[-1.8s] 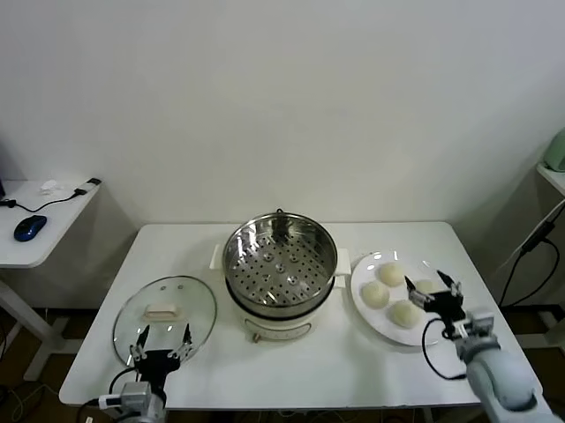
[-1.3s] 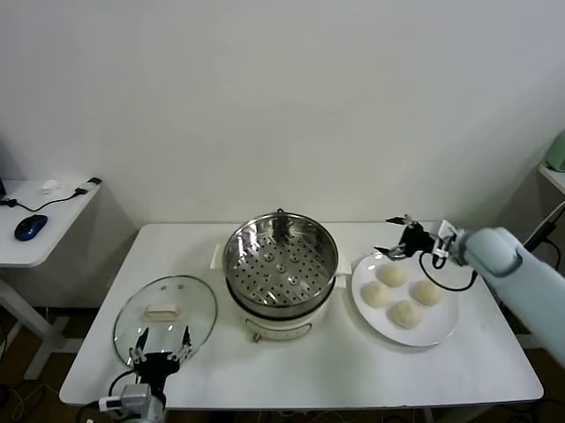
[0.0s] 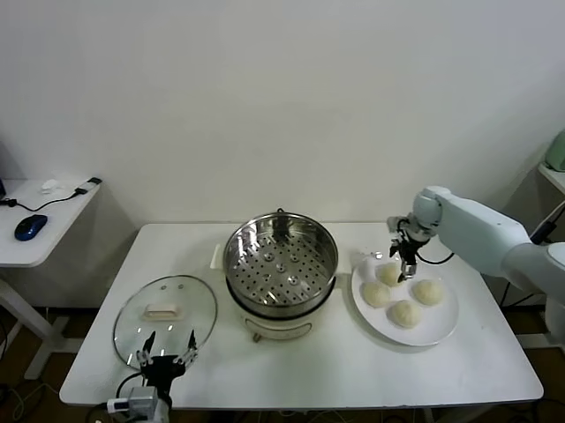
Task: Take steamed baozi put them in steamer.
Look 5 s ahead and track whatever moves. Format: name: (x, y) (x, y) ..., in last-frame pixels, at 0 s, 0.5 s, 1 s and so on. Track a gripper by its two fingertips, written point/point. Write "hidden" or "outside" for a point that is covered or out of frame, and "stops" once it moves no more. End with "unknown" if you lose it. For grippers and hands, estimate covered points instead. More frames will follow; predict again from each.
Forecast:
white baozi: (392, 274) (388, 269) (371, 242) (309, 211) (287, 238) (284, 246) stops
robot's right gripper: (394, 259)/(400, 284) (392, 264)/(395, 284) (375, 222)/(382, 242) (295, 206)/(317, 221) (279, 239)/(302, 246) (272, 241)/(299, 249) (282, 222)/(313, 234) (368, 214)/(387, 241) (387, 263)/(394, 292) (379, 277)/(384, 305) (377, 280)/(381, 301)

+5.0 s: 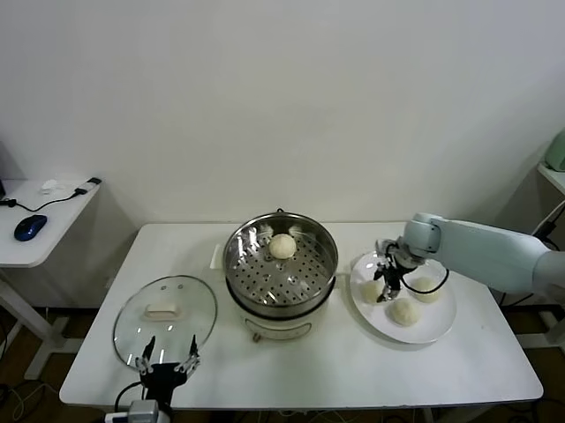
white baozi: (374, 293) (344, 258) (285, 224) (264, 249) (254, 264) stops
white baozi: (404, 312) (404, 312) (404, 312) (404, 312) (404, 312) (404, 312) (404, 312) (404, 312) (404, 310) (399, 294) (358, 242)
robot's left gripper: (154, 338)/(193, 336) (157, 334)/(196, 332) (156, 330)/(196, 328) (158, 331)/(198, 330) (159, 330)/(199, 329) (161, 327)/(200, 325) (161, 329)/(201, 327) (162, 333)/(201, 331) (162, 334)/(201, 332) (164, 332)/(203, 331) (167, 328)/(206, 327)
robot's right gripper: (377, 281)/(380, 302) (371, 222)/(374, 244) (289, 211)/(290, 234) (263, 243)/(263, 266) (259, 250)/(258, 278) (307, 224)/(314, 254) (403, 254)/(415, 285) (413, 289)/(422, 320) (404, 297)/(412, 327) (401, 288)/(407, 312) (340, 205)/(357, 227)

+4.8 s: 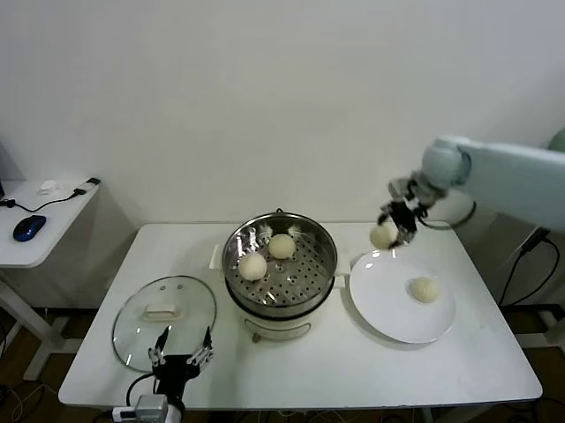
white baozi: (384, 235) (305, 254) (283, 273) (275, 292) stops
white baozi: (426, 290) (426, 290) (426, 290) (426, 290) (426, 290) (426, 290) (426, 290) (426, 290) (422, 286) (393, 243) (334, 237)
robot's left gripper: (167, 329)/(207, 328) (163, 330)/(203, 328) (158, 332)/(198, 329) (158, 331)/(198, 329) (162, 330)/(202, 328) (161, 331)/(201, 328) (159, 337)/(199, 335) (161, 339)/(201, 337) (161, 340)/(201, 338) (165, 338)/(205, 337) (168, 330)/(208, 329)
robot's right gripper: (376, 224)/(387, 247) (283, 241)/(311, 256) (266, 287)/(296, 292) (260, 291)/(295, 297) (300, 231)/(333, 247) (405, 217)/(422, 245) (426, 260)/(435, 288) (426, 275)/(432, 303) (425, 281)/(430, 302) (398, 240)/(403, 261) (321, 216)/(324, 239)

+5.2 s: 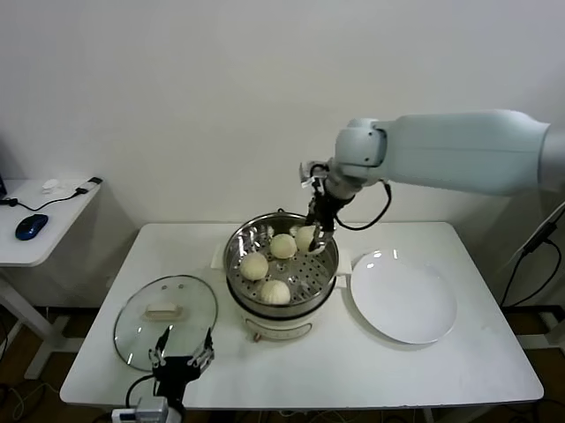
white baozi: (308, 239) (307, 266) stops
robot's left gripper: (168, 330)/(208, 329) (167, 333)/(207, 332) (166, 331)/(206, 330) (165, 324)/(205, 323) (161, 316)/(202, 317) (152, 308)/(193, 311) (141, 297)/(174, 310) (148, 307)/(163, 324) (150, 297)/(159, 314) (156, 300)/(159, 309) (156, 304)/(156, 305)
robot's right gripper: (310, 230)/(313, 253) (309, 255)/(311, 278) (305, 248)/(308, 278) (297, 187)/(289, 217) (368, 174)/(344, 192) (432, 238)/(401, 244) (435, 277)/(403, 279) (431, 289)/(399, 291) (434, 295)/(401, 296) stops

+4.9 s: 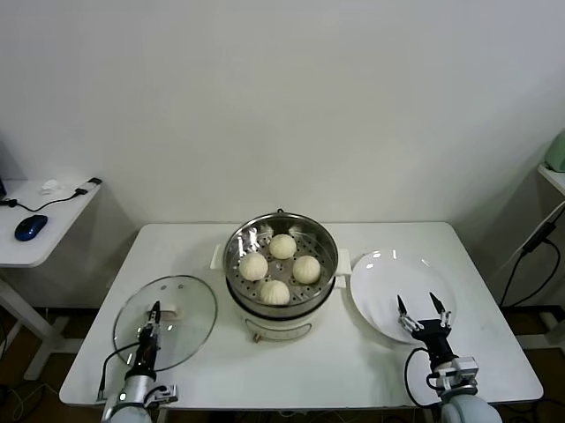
glass lid with white handle: (165, 323) (145, 308) (151, 269) (204, 260) (258, 251) (287, 248) (279, 255) stops
robot's left gripper: (157, 303)/(158, 305) (138, 289)/(139, 290) (133, 246)/(135, 248) (198, 232)/(199, 234) (255, 223)/(256, 225) (279, 224)/(279, 227) (271, 228)/(272, 230) (271, 230)/(271, 232) (273, 230)/(273, 232) (271, 235)/(272, 237) (274, 232)/(278, 248)
robot's right gripper: (433, 296)/(401, 298) (434, 294)/(401, 296) (438, 298)/(405, 300) (434, 299)/(401, 301) (437, 303)/(403, 305) stops

